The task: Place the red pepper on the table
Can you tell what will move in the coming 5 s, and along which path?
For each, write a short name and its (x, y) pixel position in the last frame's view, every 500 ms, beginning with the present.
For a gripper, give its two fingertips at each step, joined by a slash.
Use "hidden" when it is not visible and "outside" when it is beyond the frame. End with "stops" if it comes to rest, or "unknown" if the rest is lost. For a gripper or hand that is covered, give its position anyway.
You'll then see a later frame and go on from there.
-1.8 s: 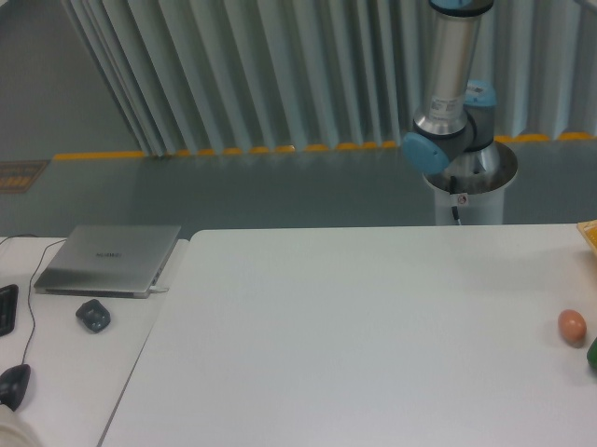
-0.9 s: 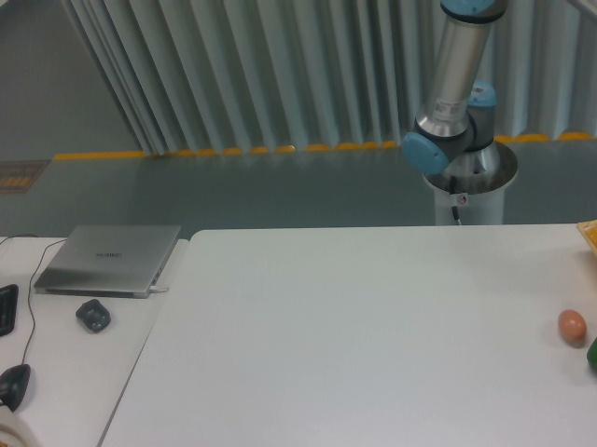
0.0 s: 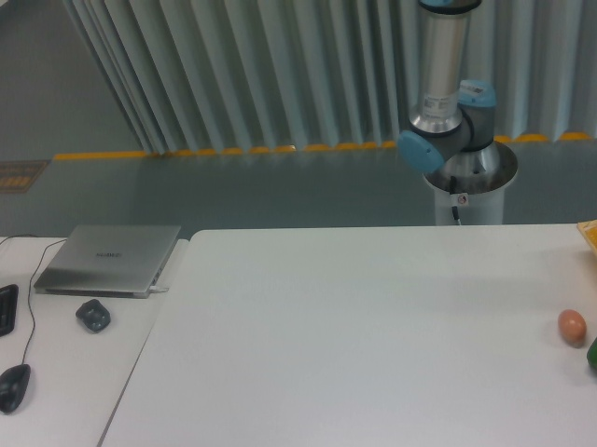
red bell pepper: hidden hidden (563, 284) (514, 325) (492, 352) (485, 359) (486, 359) (495, 359) stops
gripper: outside outside (572, 295)/(558, 288) (521, 335)/(509, 327) (498, 367)/(487, 359) (493, 372)/(482, 364) (503, 378)/(473, 356) (516, 376)/(474, 346) (540, 367)/(501, 336) (571, 355)/(541, 316) outside/(575, 297)

